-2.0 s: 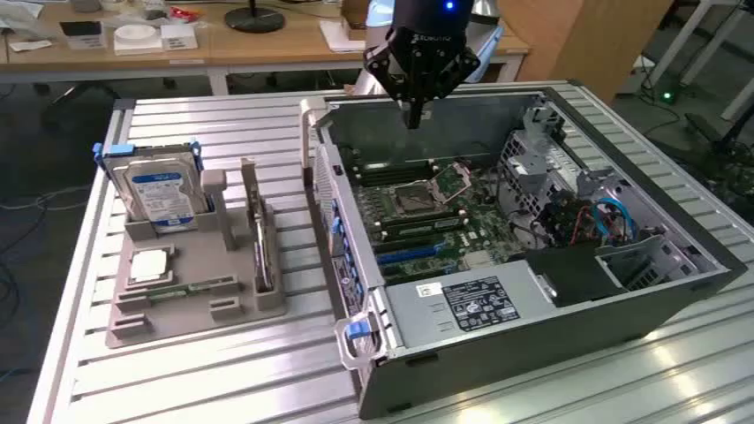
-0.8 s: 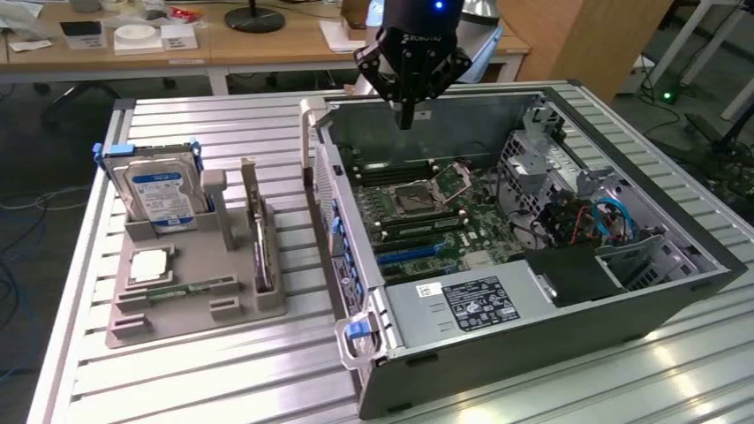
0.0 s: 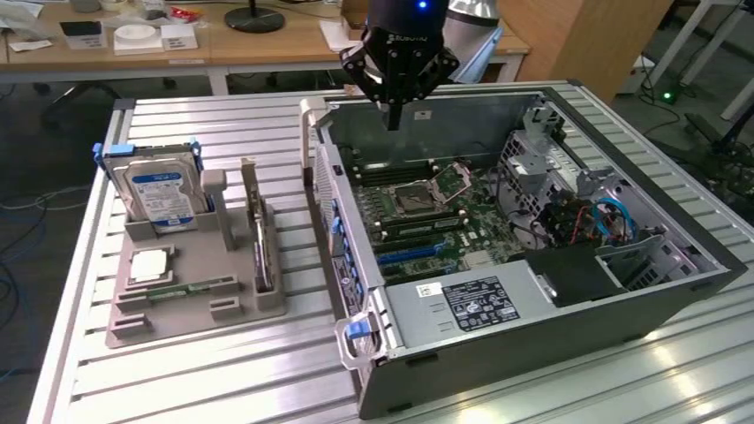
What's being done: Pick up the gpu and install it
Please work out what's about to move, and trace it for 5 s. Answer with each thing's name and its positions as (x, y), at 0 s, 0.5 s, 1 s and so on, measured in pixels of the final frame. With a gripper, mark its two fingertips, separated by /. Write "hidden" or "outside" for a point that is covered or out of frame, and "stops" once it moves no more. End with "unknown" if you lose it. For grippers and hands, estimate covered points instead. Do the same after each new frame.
gripper: (391, 128)/(391, 128) (384, 128)/(383, 128) (377, 129)/(377, 129) (370, 130)/(370, 130) (363, 130)/(363, 130) (355, 131)/(355, 131) (349, 132)/(348, 132) (341, 132)/(341, 132) (334, 133)/(334, 133) (325, 134)/(325, 134) (317, 134)/(317, 134)

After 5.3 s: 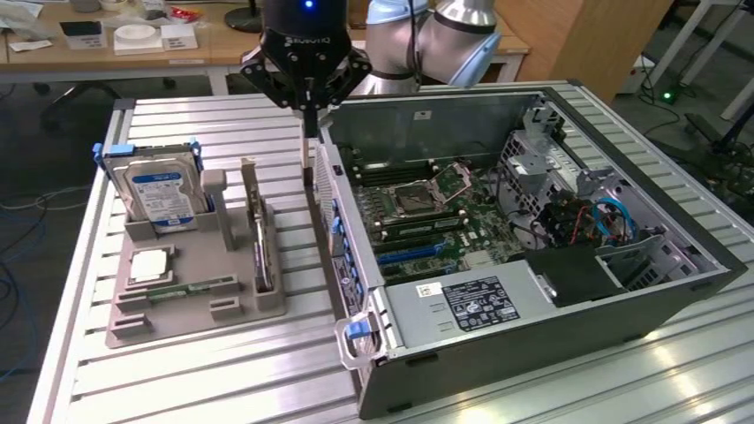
gripper: (311, 135)/(311, 135) (302, 136)/(301, 136) (293, 137)/(293, 137) (285, 137)/(285, 137) (276, 138)/(275, 138) (266, 139)/(266, 139) (255, 140)/(255, 140) (245, 141)/(245, 141) (235, 142)/(235, 142) stops

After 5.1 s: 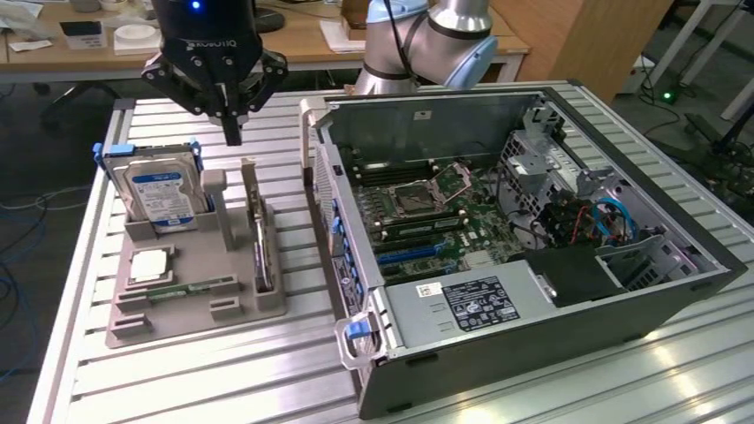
gripper: (235, 142)/(235, 142) (238, 142)/(232, 143) (247, 142)/(222, 143) (255, 140)/(214, 142) (260, 138)/(207, 141) (260, 138)/(207, 142) (259, 144)/(207, 149) (260, 152)/(208, 158) (262, 159)/(211, 164) (265, 164)/(215, 170) (267, 169)/(217, 175)

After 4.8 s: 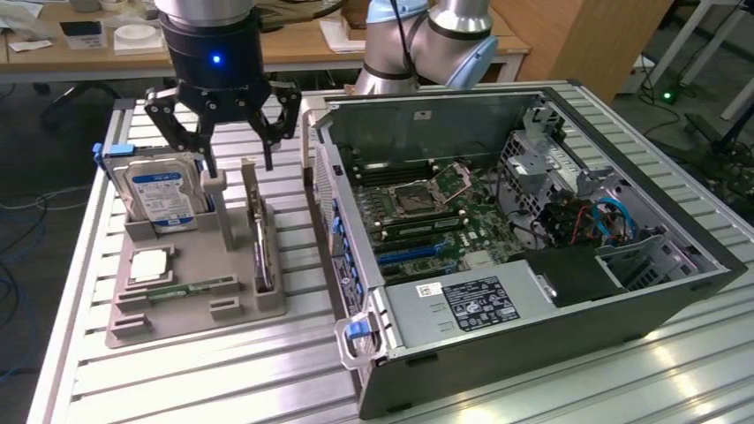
gripper: (266, 167)/(216, 173) (267, 172)/(218, 178) (270, 175)/(216, 182) (271, 182)/(217, 189) (272, 189)/(218, 197) (273, 195)/(220, 202) (273, 200)/(221, 208) (274, 205)/(222, 213) (274, 210)/(224, 218) (275, 215)/(225, 223) (275, 220)/(226, 227)

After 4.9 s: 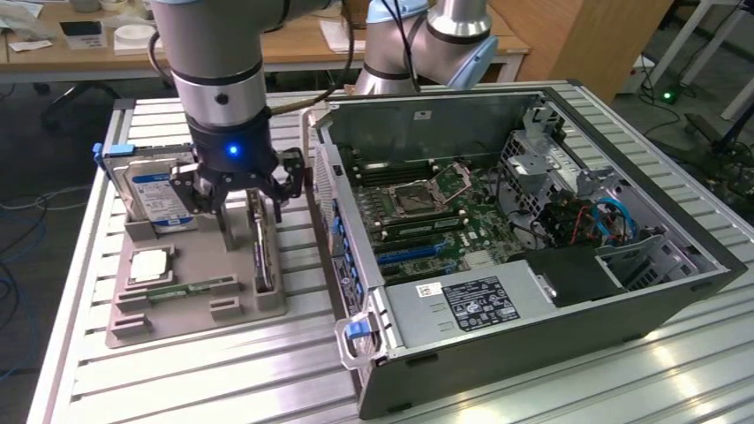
gripper: (275, 219)/(226, 227) (276, 223)/(227, 231) (276, 226)/(228, 234) (277, 231)/(229, 239) (277, 234)/(230, 242) (277, 238)/(231, 246) (278, 243)/(232, 250) stops

